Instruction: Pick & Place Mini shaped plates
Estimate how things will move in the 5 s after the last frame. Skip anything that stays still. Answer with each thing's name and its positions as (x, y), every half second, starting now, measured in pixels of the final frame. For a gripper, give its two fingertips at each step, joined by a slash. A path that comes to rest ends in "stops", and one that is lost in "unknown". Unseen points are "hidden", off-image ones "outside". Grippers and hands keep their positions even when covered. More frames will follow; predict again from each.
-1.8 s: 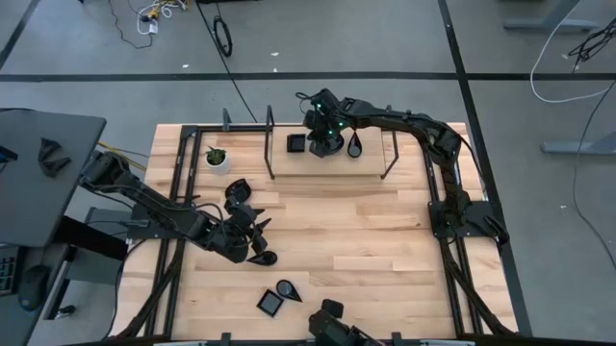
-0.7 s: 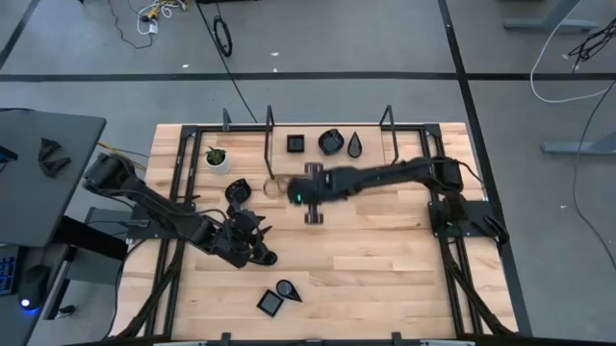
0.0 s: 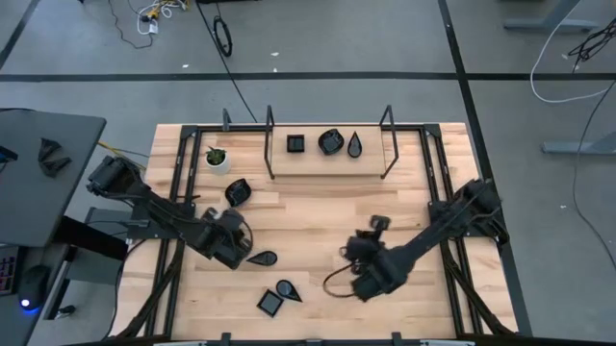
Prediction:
black leaf-shaped mini plate: (238, 192) (238, 192) (241, 194) (245, 195) (254, 202) (271, 216) (271, 216) (273, 216) (275, 216) (277, 217) (282, 218)
robot's left gripper: (238, 224)/(244, 230) (223, 202)/(229, 206) (220, 194)/(232, 200) (225, 197)/(234, 201) (241, 203)/(245, 205) (271, 216)/(271, 217) (261, 223)/(261, 224) (254, 212)/(260, 217) (264, 215)/(267, 218) (254, 212)/(255, 213) (264, 218)/(264, 219)
robot's right gripper: (355, 230)/(356, 230) (346, 225)/(346, 225) (332, 227)/(332, 227) (332, 228)/(332, 227) (332, 228)/(332, 227) (331, 223)/(331, 222) stops

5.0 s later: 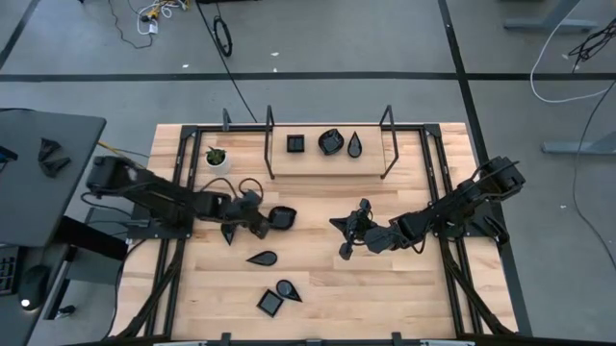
black leaf-shaped mini plate: (282, 218) (298, 218) (302, 216) (302, 215) (301, 212) (308, 193) (331, 145) stops
robot's left gripper: (264, 218)/(264, 219) (292, 230)/(292, 230) (283, 240)/(283, 241) (273, 236)/(274, 237) (274, 234)/(274, 235) (274, 232)/(274, 233) (277, 228)/(277, 228) (278, 227)/(278, 228) (278, 227)/(278, 228) (278, 227)/(278, 228) (272, 254)/(272, 255)
robot's right gripper: (329, 221)/(329, 220) (329, 221)/(329, 220) (307, 243)/(308, 239) (305, 238)/(302, 231) (304, 227)/(304, 226) (307, 225)/(306, 225) (321, 150)/(321, 150) (326, 147)/(327, 146) (323, 150)/(327, 144) (320, 181)/(323, 171) (315, 251)/(315, 241)

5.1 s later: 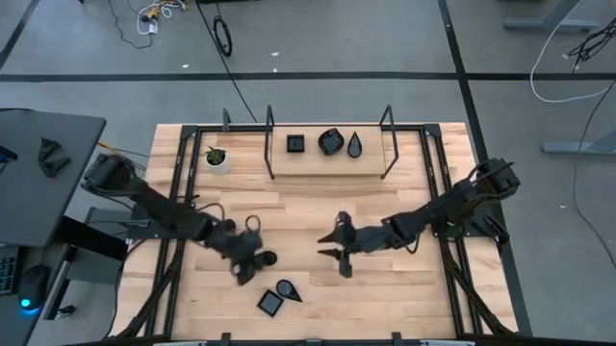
black teardrop mini plate: (263, 259) (263, 259) (269, 251) (281, 247) (294, 244) (298, 243) (299, 242) (299, 242) (300, 239) (303, 231) hidden
robot's left gripper: (264, 267)/(265, 268) (251, 271)/(252, 272) (262, 239)/(262, 240) (266, 254)/(266, 254) (293, 240)/(293, 240) (280, 244)/(281, 245) (280, 241)/(280, 242) stops
robot's right gripper: (317, 252)/(317, 243) (317, 241)/(318, 233) (316, 237)/(317, 228) (316, 233)/(317, 225) (315, 233)/(317, 225) (306, 243)/(310, 236) (300, 240)/(304, 234) (297, 241)/(303, 234) (299, 237)/(301, 234) (308, 213)/(309, 212) (345, 148)/(345, 147)

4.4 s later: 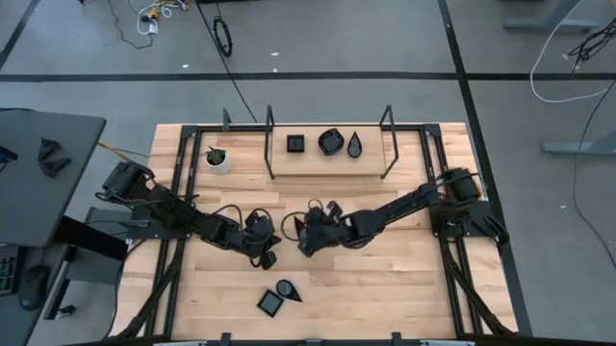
black teardrop mini plate: (303, 231) hidden hidden hidden hidden hidden hidden hidden (355, 145) stops
robot's left gripper: (280, 240)/(280, 240) (281, 239)/(281, 240) (281, 239)/(281, 240) (281, 239)/(281, 239) (281, 238)/(281, 239) (281, 238)/(281, 238) (281, 238)/(281, 238) (281, 238)/(282, 238) (281, 237)/(281, 238) (248, 241)/(248, 241) (215, 234)/(218, 236)
robot's right gripper: (302, 225)/(302, 224) (341, 154)/(341, 154) (356, 142)/(356, 142) (357, 141)/(359, 140) (349, 145)/(356, 141) (352, 150)/(353, 149) (357, 150)/(357, 150) (355, 149)/(355, 149) (315, 162)/(316, 161) (303, 225)/(303, 225) (305, 229)/(305, 229)

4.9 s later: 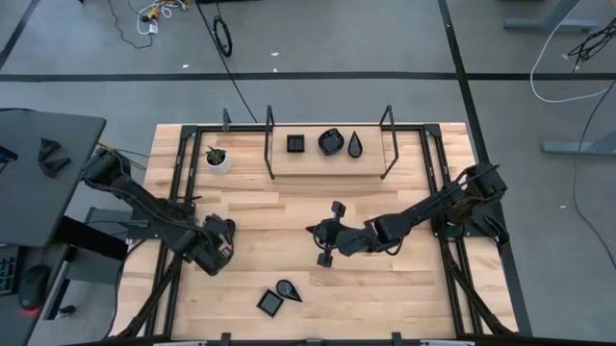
black teardrop mini plate: (228, 231) (276, 213) (304, 203) (304, 202) (301, 201) (302, 202) (303, 202) (308, 206) (306, 214) stops
robot's left gripper: (215, 239)/(218, 242) (252, 235)/(253, 235) (258, 231)/(259, 232) (260, 228)/(261, 229) stops
robot's right gripper: (306, 230)/(306, 229) (304, 228)/(305, 227) (310, 219)/(310, 219) (313, 207)/(320, 201) (307, 205)/(313, 202) (303, 201)/(312, 196) (308, 196)/(311, 194) (305, 198)/(305, 198) (306, 207)/(306, 206) stops

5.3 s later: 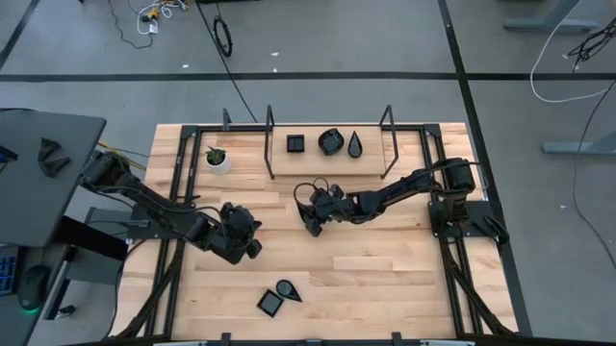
black teardrop mini plate: (305, 213) (305, 213) (305, 213) (305, 213) (308, 202) (317, 182) hidden hidden hidden hidden hidden
robot's right gripper: (307, 209)/(309, 207) (306, 210)/(310, 205) (306, 211)/(308, 208) (303, 208)/(304, 206) (302, 206)/(302, 206) (327, 163)/(327, 163) (357, 135)/(357, 135) (358, 139)/(359, 139) (348, 142)/(356, 138) (353, 156)/(353, 155) (356, 149)/(356, 149)

